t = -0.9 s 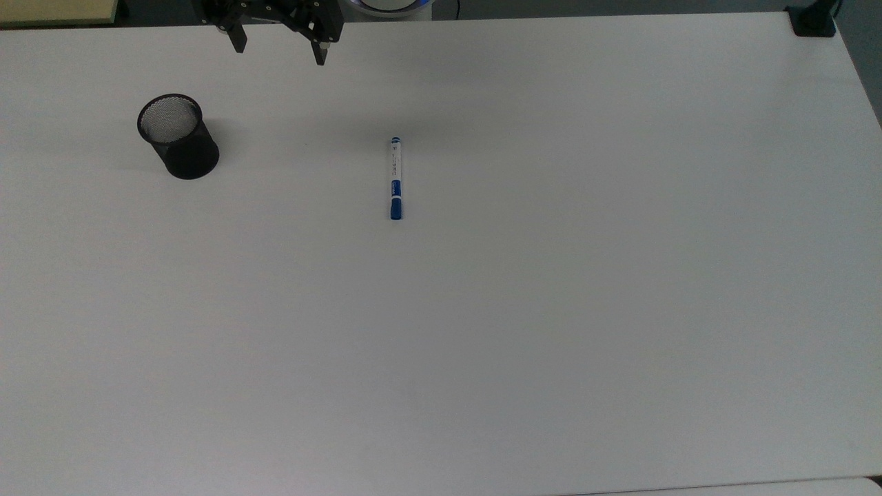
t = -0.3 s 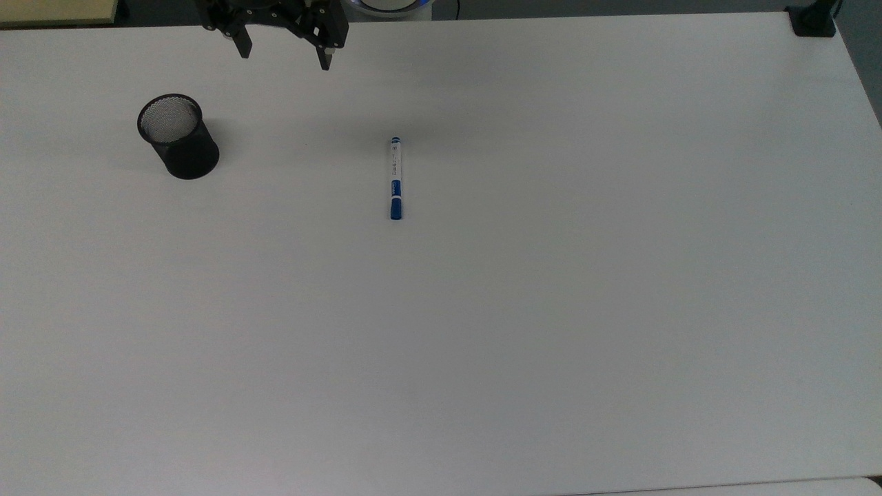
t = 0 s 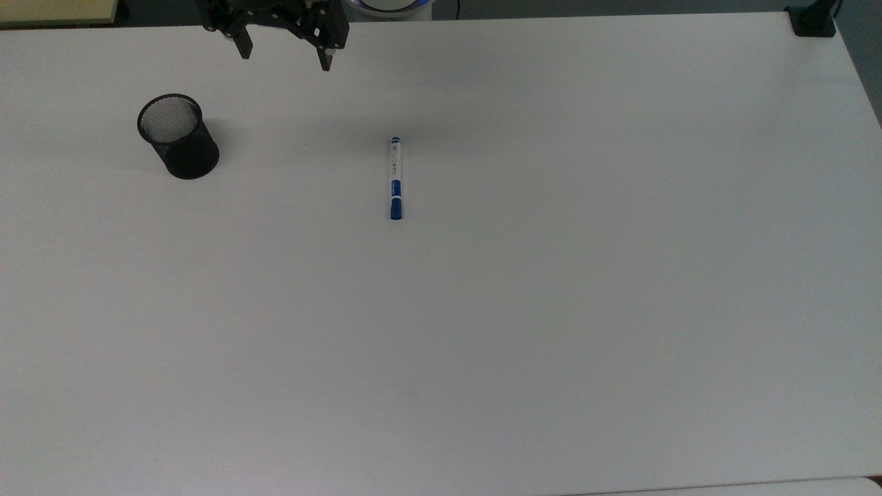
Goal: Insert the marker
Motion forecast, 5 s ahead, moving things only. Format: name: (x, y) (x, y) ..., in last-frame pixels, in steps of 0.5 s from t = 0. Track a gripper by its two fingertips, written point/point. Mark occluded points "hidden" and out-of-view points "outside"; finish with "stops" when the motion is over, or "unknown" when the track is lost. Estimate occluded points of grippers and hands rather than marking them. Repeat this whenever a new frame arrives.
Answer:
blue and white marker: (395, 178) (395, 178) (395, 178) (395, 178) (395, 178) hidden hidden (390, 187) (328, 162) (227, 129) (168, 134)
gripper: (251, 55)/(324, 65) (255, 66)/(326, 74) (290, 106)/(359, 110) (340, 153)/(398, 153) (374, 183)/(417, 181) (391, 204)/(421, 201) (399, 206)/(410, 205) (397, 210)/(407, 209) (317, 194)/(329, 194) (206, 140)/(220, 142) (147, 147)/(160, 149)

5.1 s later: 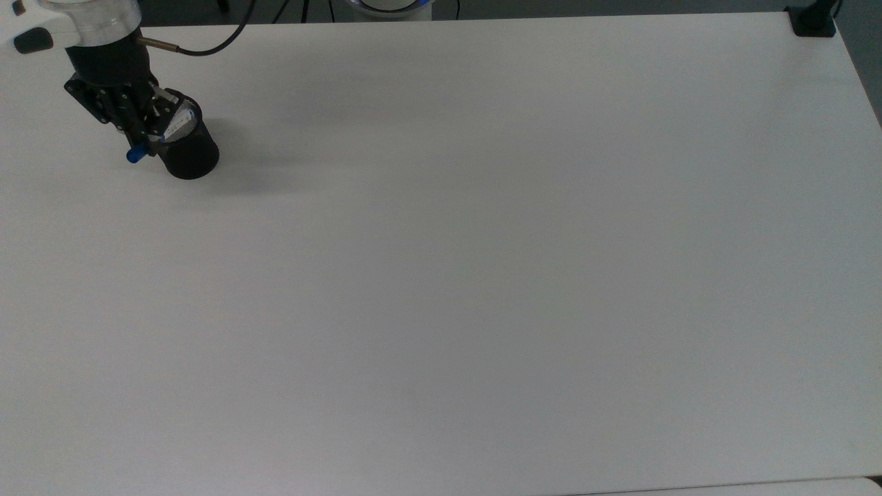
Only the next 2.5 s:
blue and white marker: (160, 136) (132, 132) (147, 133) (168, 135) stops
gripper: (141, 150)/(153, 153) (111, 147)/(122, 149) (132, 150)/(143, 152) (127, 142)/(165, 150) (147, 108)/(213, 115) (268, 97)/(341, 101)

